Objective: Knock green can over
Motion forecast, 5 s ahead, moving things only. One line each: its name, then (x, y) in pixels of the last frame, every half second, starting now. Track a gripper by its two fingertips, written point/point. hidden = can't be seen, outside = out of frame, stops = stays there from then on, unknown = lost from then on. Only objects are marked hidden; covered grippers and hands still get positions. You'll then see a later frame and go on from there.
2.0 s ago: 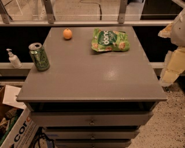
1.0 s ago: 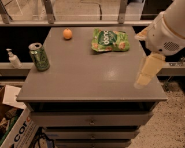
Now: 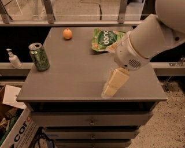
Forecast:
robot gripper: (104, 96)/(106, 49) (99, 98)/(101, 52) (81, 97)/(86, 55) (64, 95)/(74, 56) (53, 93)/(67, 55) (51, 91)/(67, 55) (48, 85)/(65, 52) (42, 76)/(62, 47) (38, 71)/(59, 43) (25, 68)/(48, 41) (22, 64)/(43, 41)

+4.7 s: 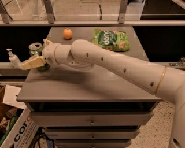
green can: (39, 57) (40, 56) (40, 55) (45, 52) (56, 46) (64, 46) (67, 53) (68, 61) (68, 66) (68, 68) (68, 68)
robot gripper: (21, 66)/(44, 40) (22, 63)/(42, 42) (24, 59)/(39, 43) (29, 54)/(42, 40) (41, 50)/(52, 35) (51, 52)/(59, 35) (56, 62)/(62, 44) (59, 72)/(64, 53) (61, 77)/(63, 59) (61, 79)/(63, 61) (61, 80)/(63, 62)

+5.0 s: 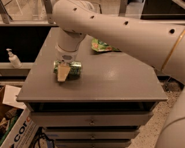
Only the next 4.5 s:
green can: (68, 68) (69, 67) (69, 65) (70, 64) (71, 65) (73, 65) (73, 62) (72, 61) (73, 62) (73, 62)
robot gripper: (61, 80)/(63, 62) (61, 83)/(63, 58) (61, 86)/(64, 55) (61, 88)/(65, 53) (61, 87)/(66, 53) (61, 83)/(68, 51) (62, 75)/(73, 42) (64, 76)/(75, 43) (69, 76)/(82, 44) (72, 77)/(86, 46)

